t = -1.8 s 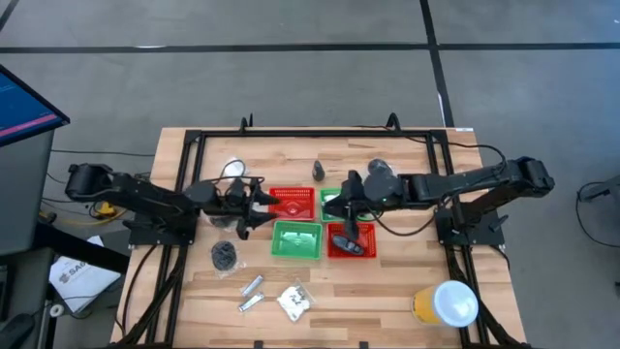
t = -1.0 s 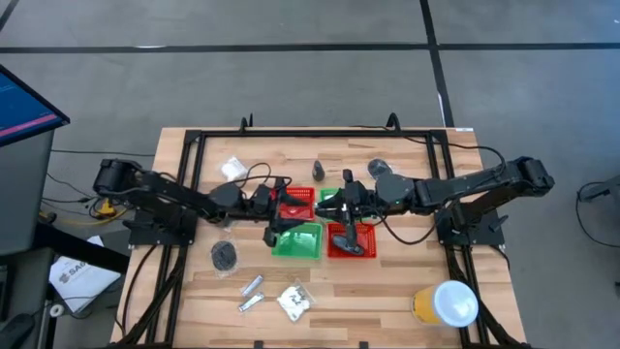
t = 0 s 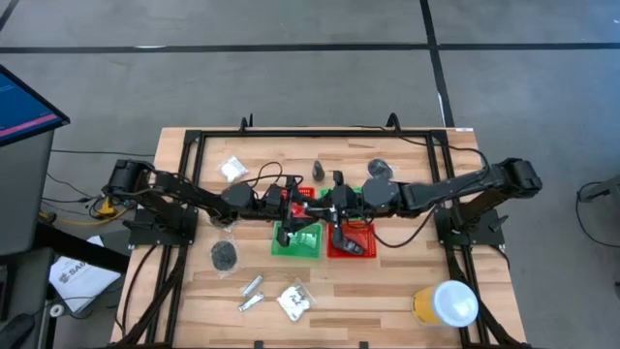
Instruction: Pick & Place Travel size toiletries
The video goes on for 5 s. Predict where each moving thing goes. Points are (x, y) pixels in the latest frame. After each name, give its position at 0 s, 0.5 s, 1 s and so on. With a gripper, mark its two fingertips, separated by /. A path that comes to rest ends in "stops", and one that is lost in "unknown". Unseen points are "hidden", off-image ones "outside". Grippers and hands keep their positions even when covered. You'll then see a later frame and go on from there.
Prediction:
silver nail clipper: (305, 206) (307, 204) (308, 204) (308, 204) (294, 204) (291, 213) (293, 223) (296, 234) (296, 238) stops
robot's left gripper: (322, 204)/(320, 220) (322, 208)/(321, 217) (322, 212)/(322, 215) (322, 213)/(322, 215) (304, 210)/(304, 212) (296, 221)/(296, 223) (292, 234)/(292, 237) (296, 242)/(296, 244) stops
robot's right gripper: (304, 209)/(305, 206) (307, 208)/(307, 204) (307, 210)/(307, 204) (308, 211)/(309, 205) (314, 209)/(315, 202) (326, 217)/(326, 210) (332, 230)/(333, 224) (335, 240)/(335, 234) (339, 245)/(338, 239) stops

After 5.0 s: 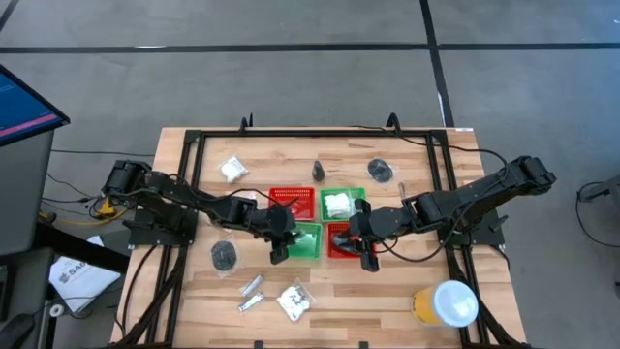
clear bag of white toiletries: (295, 302) (295, 302) (295, 302) (295, 302) (295, 302) (295, 302) (295, 302) (296, 300) (299, 301) (318, 285) (320, 263)
robot's left gripper: (294, 239)/(295, 243) (295, 236)/(296, 241) (295, 266)/(294, 270) (296, 281)/(295, 286) (302, 286)/(300, 293) (305, 281)/(301, 293) (305, 280)/(302, 290) (302, 279)/(300, 285) (302, 282)/(302, 282) (307, 275)/(307, 275) (306, 252)/(306, 252)

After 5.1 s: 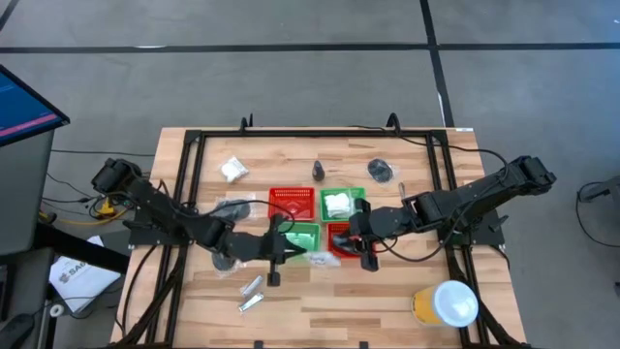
clear bag of white toiletries: (321, 259) (326, 241) (327, 238) (328, 234) (326, 232) (329, 218) (334, 200) (335, 197) (336, 201) stops
robot's left gripper: (307, 250)/(307, 250) (310, 237)/(310, 237) (310, 237)/(310, 237) (314, 230)/(314, 230) (314, 224)/(314, 225) (309, 208)/(311, 215) (305, 210)/(308, 218) stops
robot's right gripper: (339, 245)/(338, 239) (335, 243)/(335, 236) (332, 238)/(332, 225) (324, 238)/(324, 227) (323, 230)/(323, 229) (326, 215)/(326, 215) (335, 191)/(335, 191) (336, 192)/(336, 192) (334, 197)/(334, 197) (338, 199)/(338, 199) (338, 203)/(339, 202)

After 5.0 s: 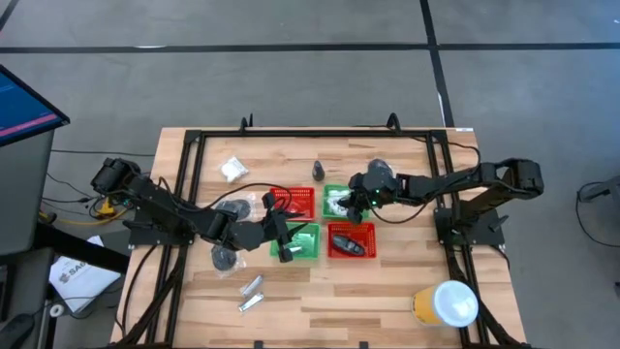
robot's left gripper: (305, 215)/(307, 222) (305, 215)/(307, 222) (305, 215)/(307, 222) (303, 215)/(305, 222) (266, 207)/(269, 214) (246, 202)/(250, 207) (230, 203)/(237, 209) (232, 202)/(242, 211) (233, 204)/(242, 213) (237, 208)/(239, 210) (240, 209)/(240, 209)
robot's right gripper: (338, 203)/(339, 202) (336, 209)/(338, 204) (334, 206)/(338, 196) (329, 207)/(332, 196) (329, 230)/(330, 218) (332, 249)/(332, 236) (335, 259)/(334, 247) stops

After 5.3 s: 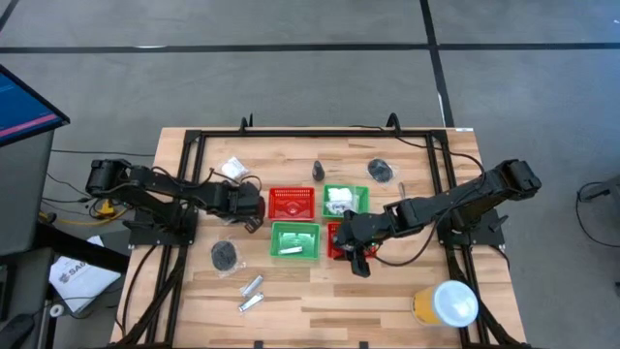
robot's left gripper: (248, 205)/(248, 205) (250, 204)/(250, 204) (259, 200)/(259, 200) (276, 195)/(276, 195) (293, 197)/(293, 197) (299, 201)/(299, 201) (298, 195)/(298, 195) (296, 190)/(298, 195) (292, 191)/(294, 199) (273, 201)/(275, 209) (257, 200)/(260, 206)

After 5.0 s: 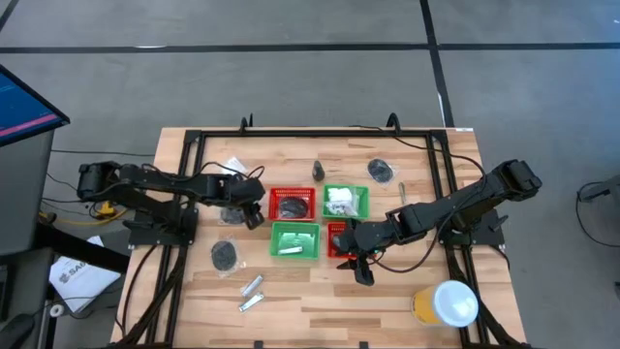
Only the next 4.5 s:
robot's left gripper: (257, 200)/(260, 206) (250, 200)/(254, 208) (252, 196)/(259, 206) (247, 198)/(255, 207) (246, 201)/(252, 209) (249, 205)/(250, 205) (254, 213)/(256, 219) (254, 210)/(258, 224) (256, 207)/(259, 221) (254, 202)/(258, 216)

